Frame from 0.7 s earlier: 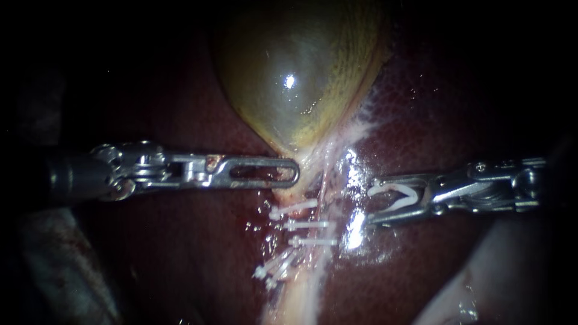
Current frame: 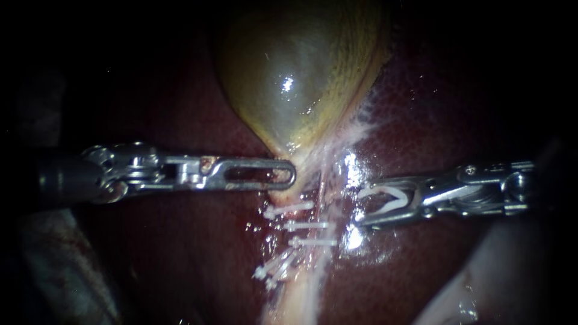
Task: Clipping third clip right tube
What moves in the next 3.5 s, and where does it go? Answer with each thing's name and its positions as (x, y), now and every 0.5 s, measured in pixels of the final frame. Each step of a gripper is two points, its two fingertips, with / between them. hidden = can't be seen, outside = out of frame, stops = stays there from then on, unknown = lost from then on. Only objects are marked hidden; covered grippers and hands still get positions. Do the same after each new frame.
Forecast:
white surgical clip: (383, 201) (358, 201) (340, 201) (332, 199) (324, 197) (315, 194) (309, 193) (306, 195)
left gripper: (294, 172)/(292, 178) (287, 170)/(284, 176) (282, 169)/(279, 175) stops
right gripper: (361, 188)/(356, 224) (337, 188)/(330, 222) (319, 188)/(312, 220) (312, 185)/(304, 217) (303, 184)/(298, 213) (293, 185)/(292, 209) (287, 187)/(288, 204) (286, 190)/(286, 197)

